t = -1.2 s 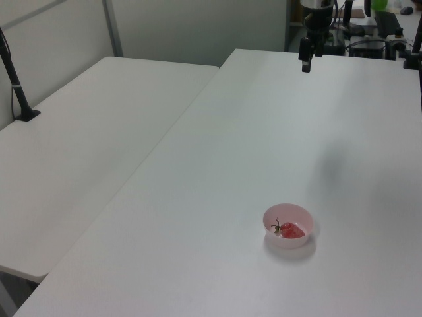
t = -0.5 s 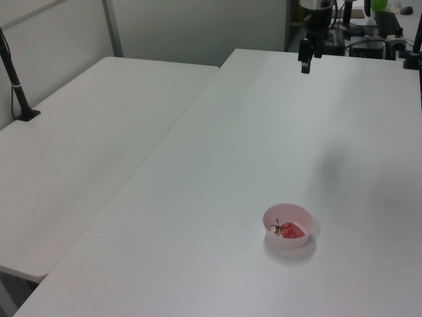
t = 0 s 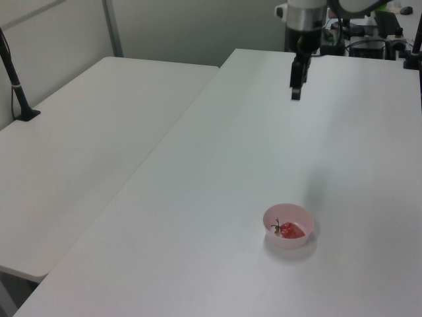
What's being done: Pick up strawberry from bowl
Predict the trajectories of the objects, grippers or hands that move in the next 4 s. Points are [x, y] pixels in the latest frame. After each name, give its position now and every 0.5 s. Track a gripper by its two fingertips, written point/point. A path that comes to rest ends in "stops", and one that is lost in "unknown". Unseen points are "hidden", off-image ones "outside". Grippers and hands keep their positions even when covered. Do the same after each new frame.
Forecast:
red strawberry: [289, 230] [289, 230] [289, 230] [289, 230] [290, 230] [290, 227] [282, 192] [287, 144] [301, 141]
gripper: [302, 83]/[296, 99] [277, 146]/[275, 164] [277, 183]/[278, 203] [280, 213]/[283, 232] [284, 222]/[288, 241] [284, 226]/[287, 237] [274, 191]/[276, 202] [282, 142]/[282, 150] [297, 140]/[297, 148]

